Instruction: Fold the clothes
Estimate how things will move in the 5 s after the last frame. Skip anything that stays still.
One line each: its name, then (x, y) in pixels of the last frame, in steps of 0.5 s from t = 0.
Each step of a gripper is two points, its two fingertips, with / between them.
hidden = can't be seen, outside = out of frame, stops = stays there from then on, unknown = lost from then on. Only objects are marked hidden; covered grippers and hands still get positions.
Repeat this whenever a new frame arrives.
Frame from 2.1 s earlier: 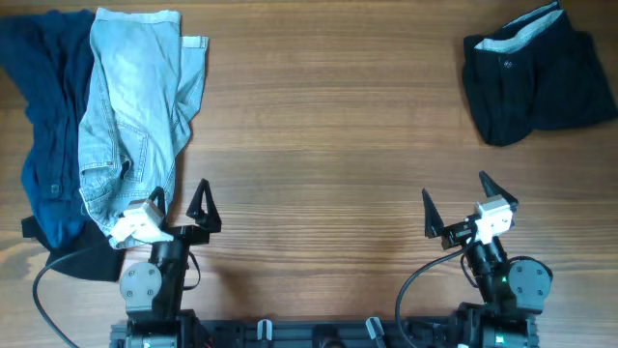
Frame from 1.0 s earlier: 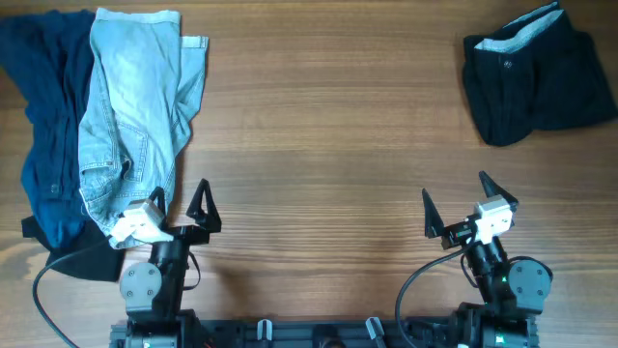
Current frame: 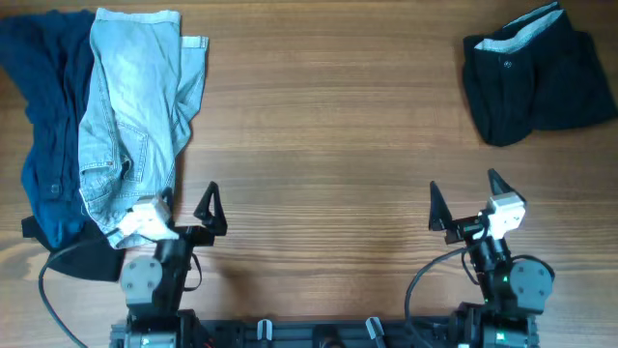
light blue denim shorts: (138, 121) (138, 121) (138, 121) (138, 121) (160, 112) (254, 81) (288, 78) (302, 81) (299, 85) (304, 88) (335, 117)
robot's left gripper: (170, 188)/(212, 184) (163, 137)/(211, 126) (126, 140)/(175, 130) (93, 178)/(125, 158) (152, 92)/(153, 91) (332, 44)/(333, 44) outside (328, 14)/(329, 14) (322, 21)/(323, 21) (272, 38)/(273, 38) (223, 82)/(224, 82)
robot's right gripper: (435, 183)/(487, 170) (427, 116)/(469, 99) (399, 101)/(424, 109) (372, 109)/(401, 112) (379, 112)/(401, 115) (420, 108)/(442, 114) (377, 120)/(404, 114) (376, 108)/(400, 104) (367, 92)/(387, 88) (404, 99)/(405, 98) (477, 106)/(478, 105)

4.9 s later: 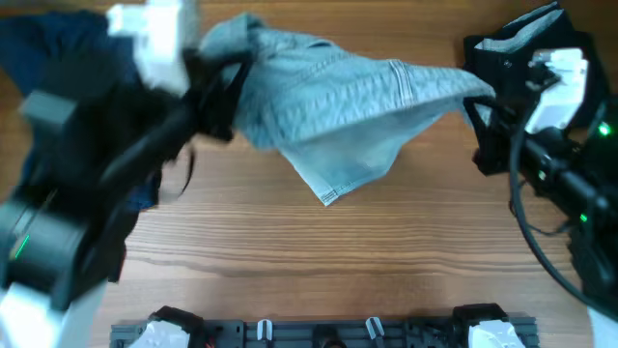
light blue denim shorts: (333, 102) (340, 178) (342, 138) (341, 123) (340, 117) (341, 117) (330, 119) (326, 122) stops
robot's left gripper: (243, 53)/(244, 53) (230, 125)/(231, 126) (278, 71)/(279, 71) (254, 56)/(297, 52) (187, 112)/(227, 105) (228, 142)/(228, 142) (205, 150)/(213, 147) (172, 124)/(218, 111) (262, 169)/(298, 186) (260, 194)/(273, 199) (294, 199)/(307, 205)
robot's right gripper: (472, 95)/(473, 95) (496, 139)/(497, 139) (432, 47)/(433, 47) (410, 30)/(418, 31) (393, 43)/(421, 46) (386, 51)/(413, 54) (386, 57)/(413, 61) (399, 95)/(430, 104) (388, 100)/(418, 107) (397, 92)/(427, 100) (397, 92)/(427, 99)

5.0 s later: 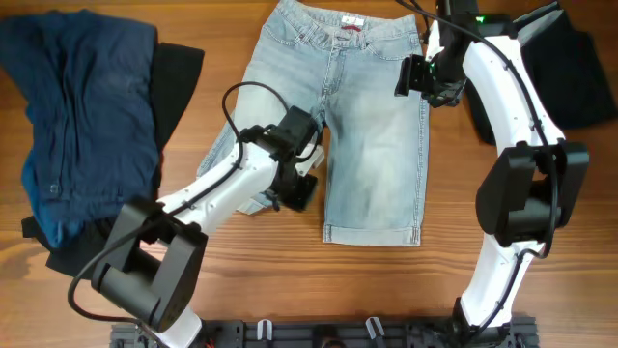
light blue denim shorts: (326, 124) (326, 126) (325, 128) (324, 130) (329, 128) (333, 127) (331, 126) (322, 126) (268, 124) stops
robot's left gripper: (294, 199)/(307, 205) (270, 198)/(274, 200) (265, 172)/(302, 180) (272, 125)/(318, 129) (214, 105)/(251, 100) (214, 98)/(251, 94) (243, 53)/(279, 58) (267, 61)/(267, 61) (165, 73)/(191, 56) (151, 49)/(188, 32) (178, 44)/(216, 32)
robot's right gripper: (397, 92)/(427, 99) (397, 92)/(427, 99) (396, 90)/(427, 97) (396, 116)/(421, 123) (397, 155)/(398, 155) (428, 108)/(431, 109) (418, 78)/(442, 82) (407, 83)/(432, 86) (382, 122)/(406, 128) (396, 172)/(417, 177) (408, 154)/(409, 154)

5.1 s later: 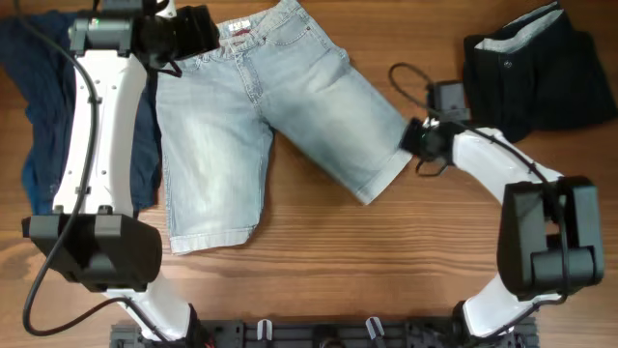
light blue denim shorts: (268, 118) (279, 110) (296, 113) (299, 114) (298, 117) (291, 133) (289, 133) (289, 133) (301, 123) (335, 111) (337, 111)
robot's left gripper: (181, 44)/(220, 32) (197, 46)/(237, 36) (193, 38)/(233, 31) (171, 73)/(202, 72) (198, 91)/(198, 91) (168, 140)/(212, 126) (142, 73)/(192, 54) (136, 66)/(189, 50) (136, 65)/(189, 49) (143, 81)/(191, 66) (189, 171)/(229, 162)
robot's right gripper: (414, 141)/(415, 142) (435, 66)/(436, 67) (454, 36)/(490, 54) (395, 66)/(435, 77) (391, 66)/(430, 77) (392, 82)/(432, 96) (356, 137)/(396, 143) (355, 205)/(381, 206) (383, 187)/(384, 187) (419, 114)/(456, 127) (438, 123)/(482, 141)

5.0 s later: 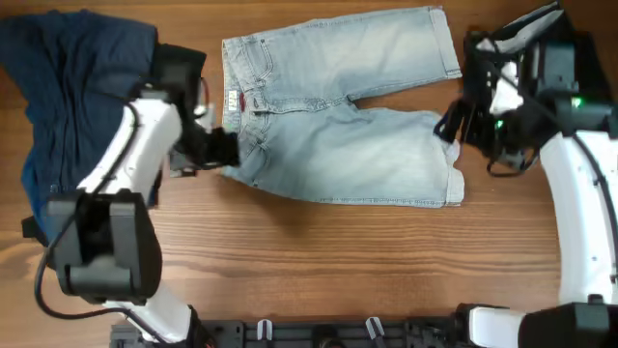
light blue denim shorts: (337, 111) (337, 111) (332, 112) (315, 121) (307, 128) (308, 128) (309, 129) (308, 130) (304, 105) (298, 102) (298, 102)
robot's left gripper: (197, 172)/(237, 164) (229, 130)/(256, 132) (251, 133)/(252, 133) (180, 166)/(220, 149) (188, 220)/(224, 201) (203, 194)/(211, 189) (209, 196)/(210, 195) (201, 188)/(202, 187) (193, 142)/(195, 141) (143, 144)/(181, 116) (193, 132)/(193, 132)
robot's right gripper: (437, 130)/(482, 148) (425, 146)/(466, 161) (425, 143)/(466, 159) (422, 156)/(463, 171) (413, 200)/(443, 220) (401, 211)/(408, 216) (443, 199)/(444, 200) (446, 145)/(447, 146) (406, 90)/(407, 91) (371, 76)/(410, 82) (305, 130)/(306, 130)

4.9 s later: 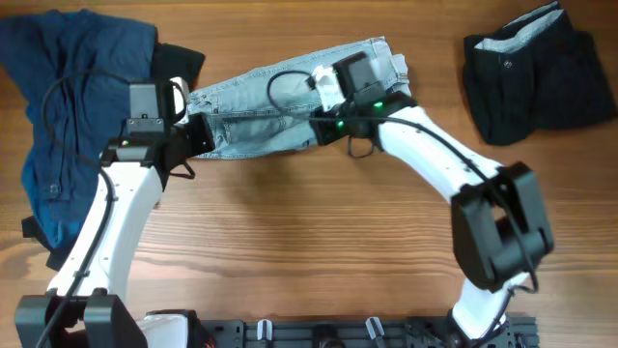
light blue denim shorts: (299, 102) (292, 101) (292, 101) (292, 101) (292, 99) (292, 99) (294, 100) (301, 102) (312, 105) (323, 107) (333, 109)
robot's left gripper: (202, 131)/(202, 130) (190, 136)/(190, 136) (214, 137)/(215, 137) (214, 137)/(215, 137) (214, 137)/(215, 137) (214, 138)/(215, 138) (215, 138)/(215, 138) (215, 138)/(215, 138) (215, 138)/(215, 138) (214, 126)/(216, 125) (236, 122)/(236, 122)
robot's right gripper: (314, 121)/(315, 121) (304, 53)/(307, 52) (341, 92)/(372, 92) (368, 61)/(368, 61) (367, 35)/(402, 54) (398, 89)/(422, 96) (402, 85)/(410, 86) (441, 105)/(442, 105) (394, 100)/(417, 104) (434, 119)/(435, 120) (445, 122)/(446, 122)

